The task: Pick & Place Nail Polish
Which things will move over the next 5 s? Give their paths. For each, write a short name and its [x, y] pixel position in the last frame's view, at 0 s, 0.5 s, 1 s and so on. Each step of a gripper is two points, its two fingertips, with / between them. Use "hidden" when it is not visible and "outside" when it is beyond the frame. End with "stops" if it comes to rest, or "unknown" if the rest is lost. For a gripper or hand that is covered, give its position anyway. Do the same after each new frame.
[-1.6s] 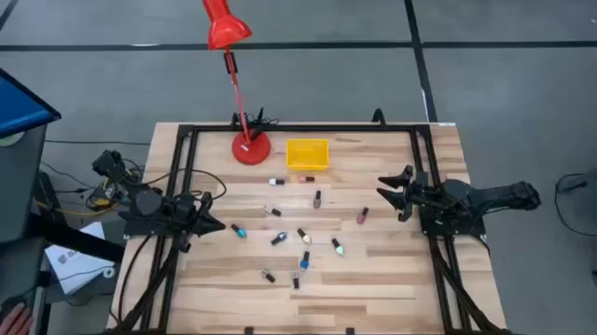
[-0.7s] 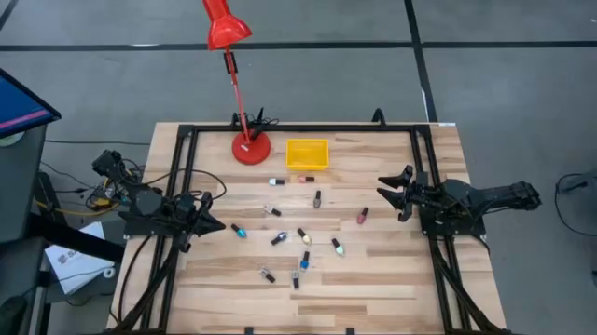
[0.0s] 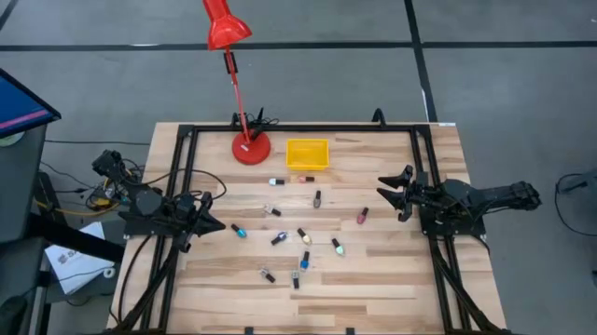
robot's right gripper: [378, 189]/[379, 179] [378, 189]/[379, 179] [382, 180]/[379, 180] [400, 154]/[398, 152] [383, 170]/[390, 157] [362, 197]/[365, 182] [356, 213]/[355, 199] [372, 217]/[365, 205] [371, 219]/[363, 207] [367, 216]/[364, 211] [360, 214]/[358, 212]

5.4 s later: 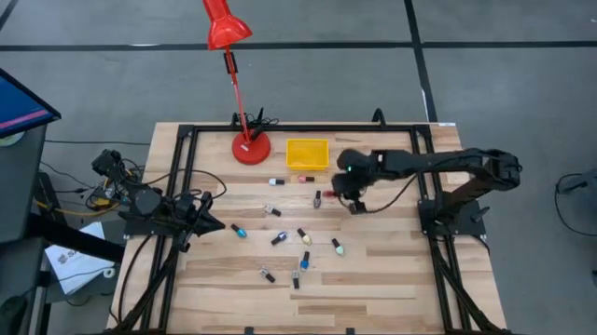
dark pink nail polish bottle: [331, 194] [306, 150] [301, 141] hidden hidden [311, 158] stops
robot's right gripper: [334, 195]/[333, 192] [302, 143]/[303, 140] [309, 149]/[310, 147] [313, 152]/[314, 149] [315, 157]/[315, 154] [314, 162]/[314, 160] [313, 162]/[313, 159] [313, 160]/[313, 156] [304, 145]/[304, 135] [336, 152]/[338, 143] [335, 189]/[341, 181]

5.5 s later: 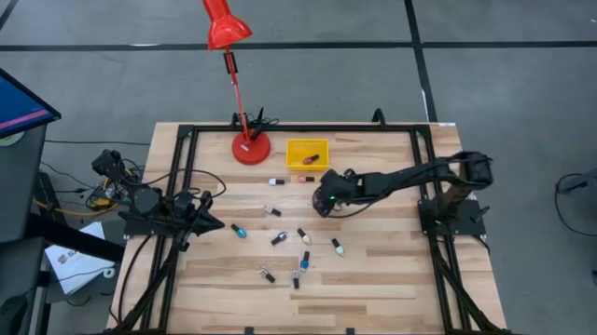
robot's right gripper: [319, 195]/[328, 187] [308, 193]/[321, 184] [308, 193]/[322, 186] [311, 197]/[324, 192] [314, 203]/[328, 197] [311, 201]/[321, 191] [311, 204]/[314, 189] [321, 209]/[317, 193] [322, 203]/[333, 193] [318, 200]/[332, 194] [312, 208]/[326, 201]

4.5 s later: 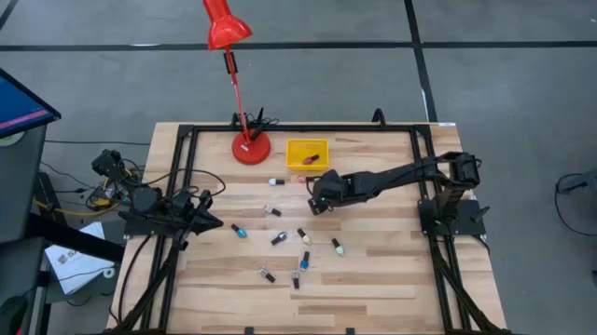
taupe nail polish bottle: hidden hidden hidden hidden hidden [298, 168] [301, 155] [297, 152] hidden hidden hidden
robot's right gripper: [318, 200]/[332, 194] [312, 208]/[326, 201] [317, 209]/[324, 204] [317, 210]/[319, 208] [308, 208]/[310, 206] [300, 174]/[300, 172] [307, 162]/[307, 160] [294, 155]/[295, 154] [308, 145]/[309, 144] [310, 151]/[311, 149] [313, 153]/[313, 151]

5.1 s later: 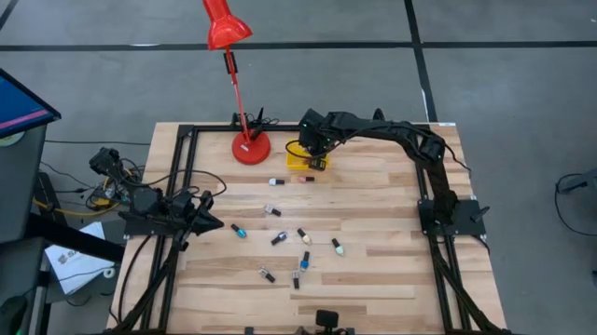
robot's right gripper: [313, 153]/[314, 150] [318, 156]/[318, 154] [317, 157]/[318, 151] [307, 136]/[309, 127] [339, 154]/[341, 147] [328, 191]/[331, 180] [311, 194]/[315, 182] [308, 187]/[313, 176] [309, 187]/[313, 175] [308, 190]/[312, 180] [307, 188]/[308, 185]

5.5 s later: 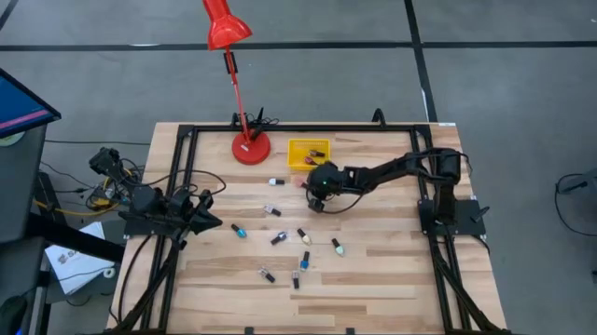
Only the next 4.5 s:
light pink nail polish bottle: [302, 184] [298, 182] [307, 153] [308, 147] [307, 147] [307, 147] [308, 149] hidden hidden hidden
robot's right gripper: [307, 192]/[308, 190] [302, 192]/[303, 189] [311, 153]/[313, 151] [317, 152]/[318, 150] [310, 152]/[311, 150] [310, 154]/[311, 152] [311, 156]/[312, 153] [314, 162]/[315, 159] [308, 157]/[311, 149] [286, 159]/[286, 148]

